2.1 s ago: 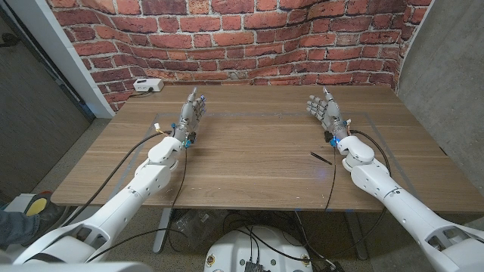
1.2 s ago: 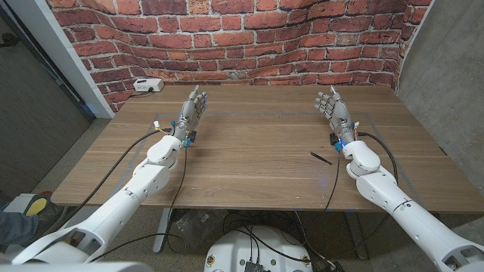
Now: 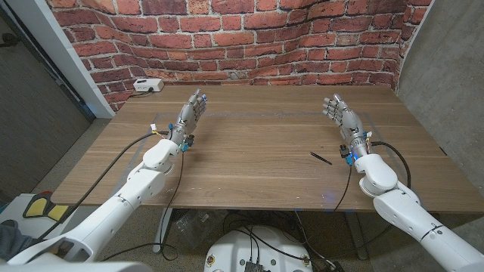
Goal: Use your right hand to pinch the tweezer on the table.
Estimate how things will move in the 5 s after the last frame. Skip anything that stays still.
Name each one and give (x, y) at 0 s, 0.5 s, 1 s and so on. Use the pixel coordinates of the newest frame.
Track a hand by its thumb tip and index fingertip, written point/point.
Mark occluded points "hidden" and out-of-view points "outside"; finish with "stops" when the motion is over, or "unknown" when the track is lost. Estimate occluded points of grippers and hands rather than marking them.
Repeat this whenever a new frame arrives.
left robot hand: (199, 90)/(204, 95) (202, 94)/(207, 98) (205, 94)/(209, 99) (207, 95)/(211, 99) (208, 95)/(212, 98) stops
right robot hand: (336, 95)/(325, 99) (338, 101)/(330, 103) (338, 107)/(333, 107) (336, 114)/(335, 110) (333, 122)/(336, 114) (327, 128)/(332, 118) (322, 134)/(329, 122) (321, 138)/(327, 125) (320, 141)/(325, 128) (319, 144)/(324, 133) (318, 148)/(324, 138)

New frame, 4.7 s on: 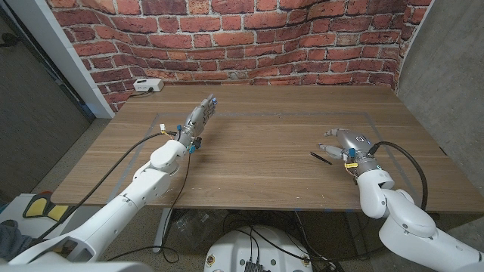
right robot hand: (318, 146)/(324, 134) (318, 149)/(324, 141) (314, 154)/(321, 147) (315, 158)/(321, 149) (315, 160)/(320, 151) (316, 160)/(320, 153) (317, 161)/(321, 155) stops

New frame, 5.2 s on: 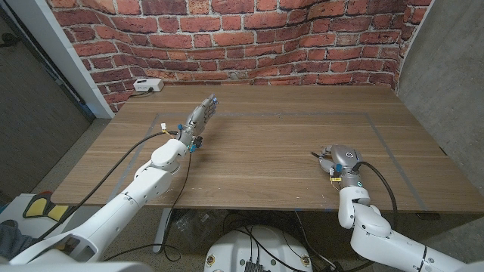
black tweezer: (321, 158) (323, 156) (326, 150) (327, 147) (327, 143) stops
right robot hand: (320, 159)/(321, 156) (321, 156)/(323, 153) (324, 150)/(326, 147) (325, 147)/(326, 144) (325, 144)/(327, 141) stops

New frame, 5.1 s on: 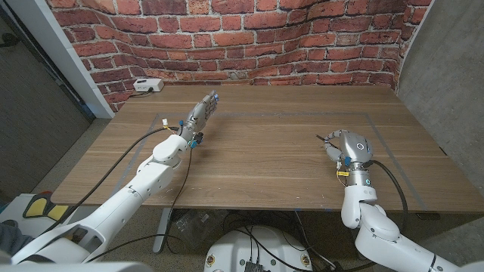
black tweezer: (327, 141) (327, 142) (327, 142) (327, 144) (327, 147) (326, 150) (325, 154) stops
right robot hand: (325, 143)/(326, 140) (325, 143)/(326, 140) (325, 143)/(326, 140) (324, 145)/(325, 142) (324, 148)/(325, 145) (324, 151)/(325, 148) (324, 155)/(324, 152) (323, 158)/(324, 154) (323, 159)/(324, 155) (322, 158)/(324, 154) (322, 153)/(325, 147)

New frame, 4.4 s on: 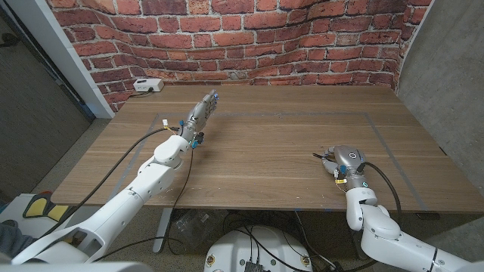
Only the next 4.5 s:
left robot hand: (214, 91)/(217, 94) (214, 91)/(217, 94) (214, 91)/(217, 94) (212, 92)/(216, 96) (212, 91)/(215, 95) (210, 91)/(213, 95) (208, 90)/(212, 94) (207, 89)/(211, 93) (206, 89)/(209, 93) (202, 89)/(206, 93)
right robot hand: (322, 159)/(324, 155) (322, 154)/(325, 148) (321, 149)/(327, 141) (321, 136)/(325, 132) (320, 125)/(322, 122) (319, 114)/(319, 113) (318, 103)/(315, 104) (320, 94)/(311, 99) (323, 90)/(310, 98) (327, 89)/(311, 98)

